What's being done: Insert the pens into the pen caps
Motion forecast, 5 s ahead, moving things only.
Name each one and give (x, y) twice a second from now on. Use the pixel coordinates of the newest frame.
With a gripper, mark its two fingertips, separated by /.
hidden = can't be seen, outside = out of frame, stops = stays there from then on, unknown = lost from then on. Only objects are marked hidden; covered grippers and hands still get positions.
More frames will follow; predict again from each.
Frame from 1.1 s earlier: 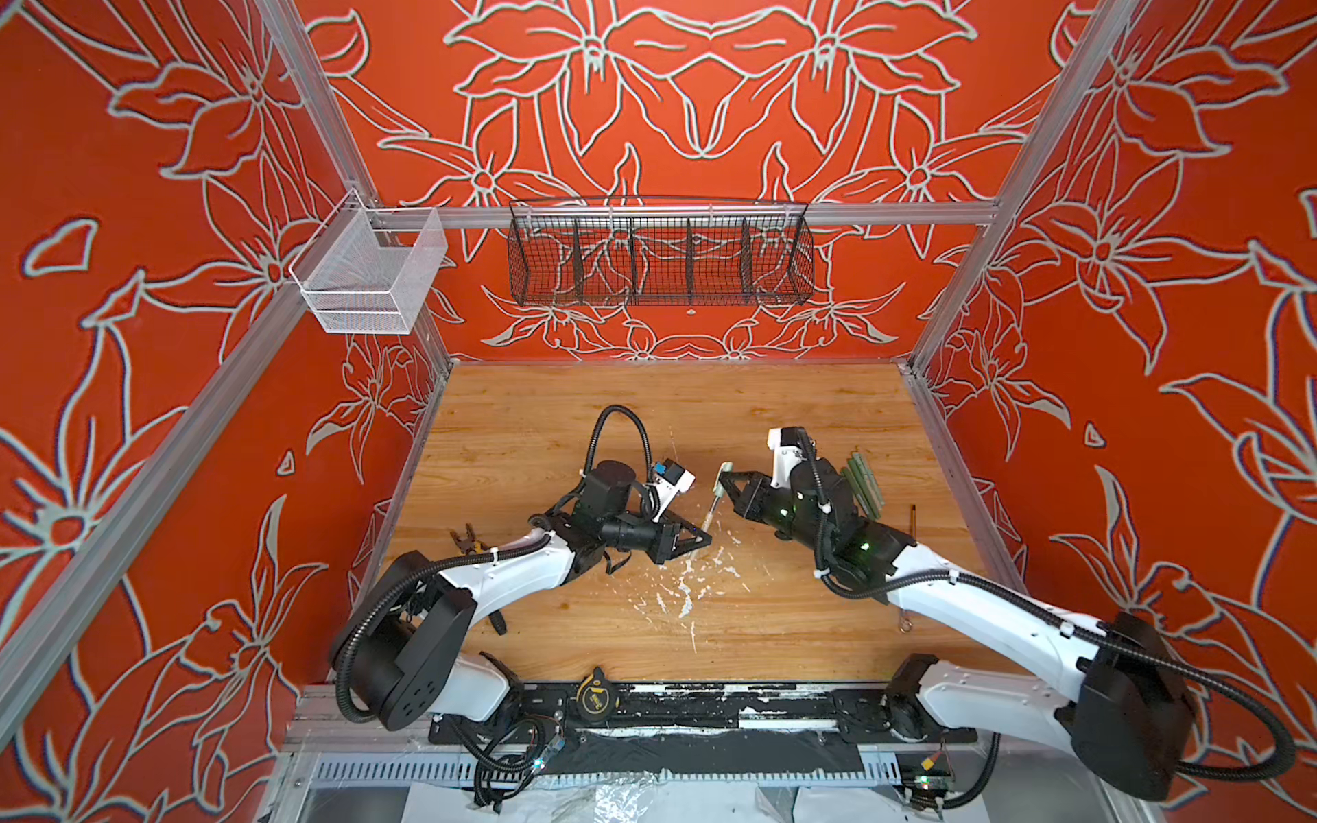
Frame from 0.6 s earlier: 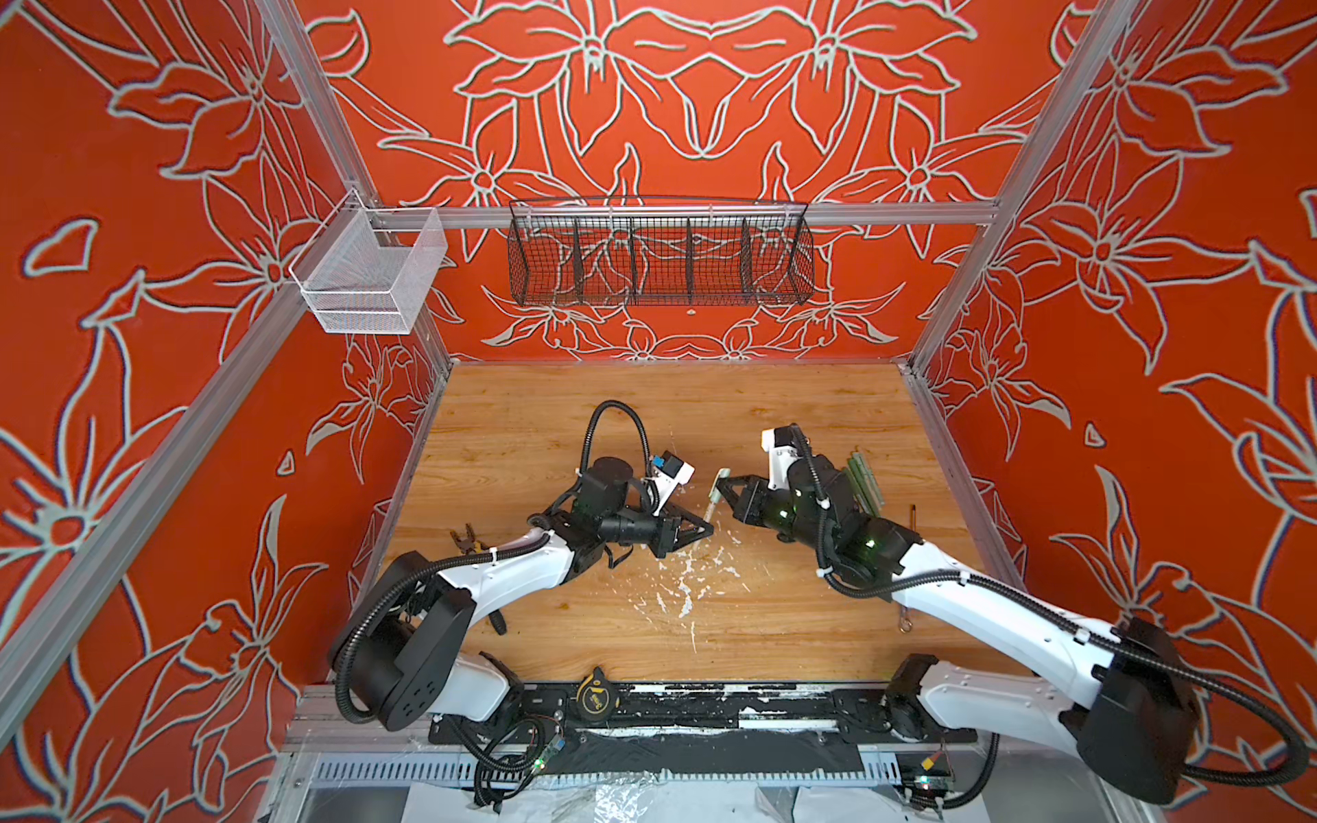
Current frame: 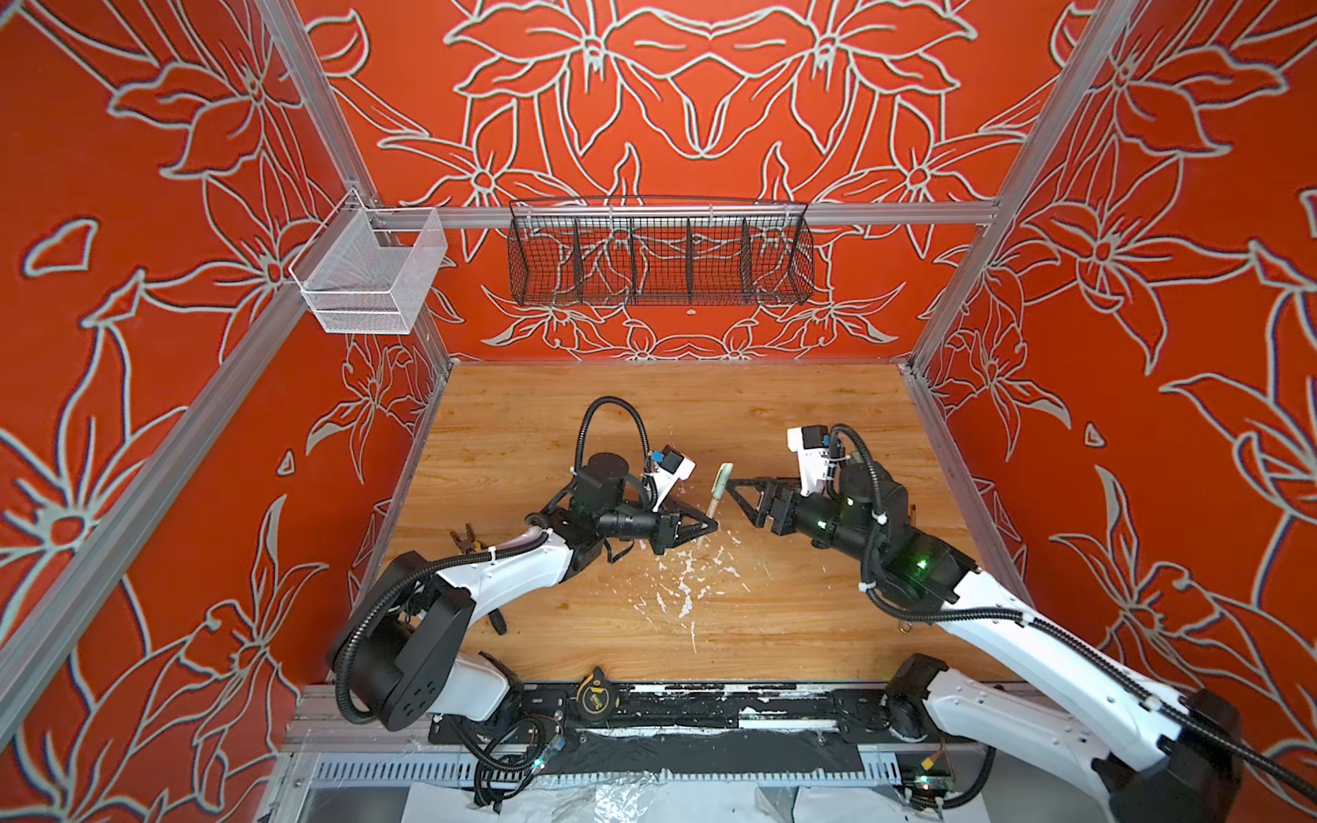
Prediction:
beige pen: (714, 502) (724, 512) (728, 516) (728, 515) (726, 512) (725, 511) (722, 508) (718, 502) (731, 502) (755, 504) (787, 504)
pale green pen cap: (722, 477) (734, 488) (738, 493) (737, 491) (737, 488) (737, 486) (734, 483) (731, 479) (743, 475) (763, 471) (776, 469)
left gripper: (714, 521)/(716, 529) (723, 531)/(725, 539) (726, 535)/(728, 543) (726, 533)/(728, 542) (724, 531)/(728, 539) (723, 528)/(727, 536) (720, 524)/(724, 532) (716, 518)/(720, 526) (707, 498)/(715, 514) (696, 469)/(711, 499) (664, 462)/(690, 496)
right gripper: (731, 481)/(728, 490) (725, 489)/(721, 497) (725, 489)/(721, 496) (729, 483)/(724, 490) (733, 475)/(726, 484) (734, 474)/(728, 484) (732, 472)/(726, 481) (728, 467)/(723, 477) (738, 463)/(735, 474) (758, 461)/(757, 471) (783, 462)/(779, 471)

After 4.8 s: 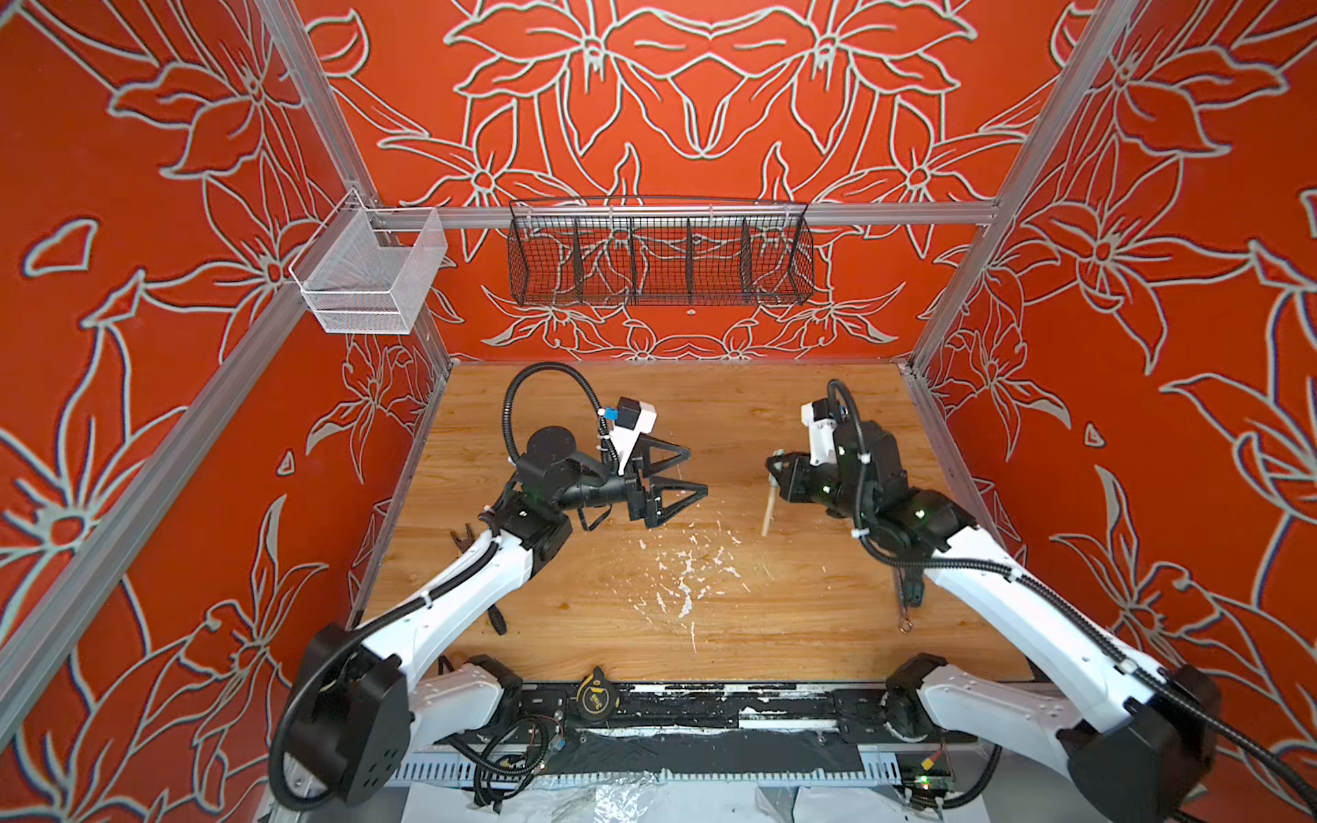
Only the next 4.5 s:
beige pen: (770, 506) (812, 500) (834, 498) (843, 499) (850, 500) (850, 500) hidden hidden hidden hidden
pale green pen cap: (776, 469) hidden hidden hidden hidden (842, 481) hidden hidden hidden (842, 481)
left gripper: (689, 453)/(708, 490) (626, 476)/(664, 504) (600, 487)/(646, 511) (599, 488)/(646, 512) (597, 489)/(641, 510) (601, 484)/(597, 510) (571, 488)/(573, 512) (559, 488)/(563, 509) stops
right gripper: (770, 459)/(770, 469) (803, 468)/(793, 474) (822, 473)/(807, 478) (829, 477)/(814, 482) (830, 478)/(817, 485) (785, 454)/(793, 481) (792, 480)/(796, 504) (805, 491)/(804, 513) (822, 488)/(817, 508) (829, 488)/(823, 508)

